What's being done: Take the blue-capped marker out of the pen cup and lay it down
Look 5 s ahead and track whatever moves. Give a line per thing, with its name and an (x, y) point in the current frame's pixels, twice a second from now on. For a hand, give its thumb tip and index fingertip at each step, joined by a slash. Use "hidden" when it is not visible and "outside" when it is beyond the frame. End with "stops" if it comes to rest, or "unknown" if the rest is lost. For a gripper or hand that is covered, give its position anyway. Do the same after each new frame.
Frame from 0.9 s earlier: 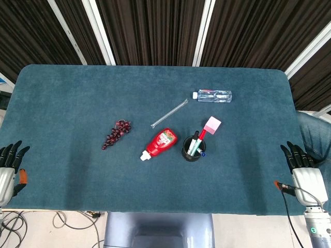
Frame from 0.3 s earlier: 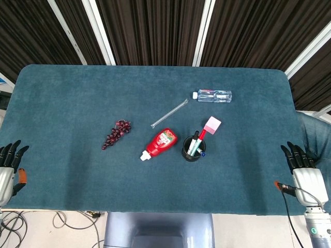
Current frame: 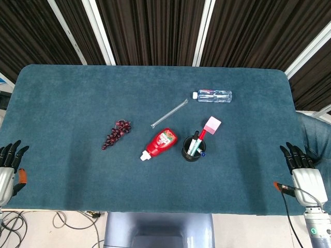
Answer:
blue-capped marker: (198, 150) (198, 150) (198, 150) (198, 150) (198, 150) (198, 150) (198, 150) (198, 149) (198, 149) (199, 144) (207, 129)
left robot hand: (21, 169)/(28, 147) (21, 168)/(28, 146) (19, 168)/(26, 146) (18, 168)/(24, 146) stops
right robot hand: (274, 182)/(280, 146) (263, 178)/(264, 141) (237, 171)/(236, 134) (218, 161)/(215, 137) (207, 159)/(206, 142) (203, 161)/(204, 144) (202, 157)/(203, 147) (203, 156)/(204, 148) (203, 156)/(204, 147) (202, 151)/(203, 143) (210, 134)/(210, 128)

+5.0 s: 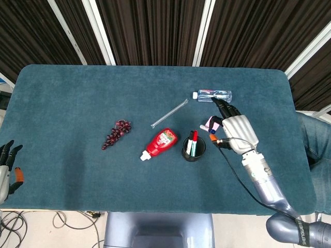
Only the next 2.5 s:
blue-capped marker: (207, 129) (219, 136) (227, 143) (229, 160) stops
right robot hand: (210, 134)/(210, 128) (222, 140)/(223, 134) (230, 146)/(230, 142) (229, 162)/(228, 132) (241, 165)/(241, 128) (261, 180)/(265, 143)

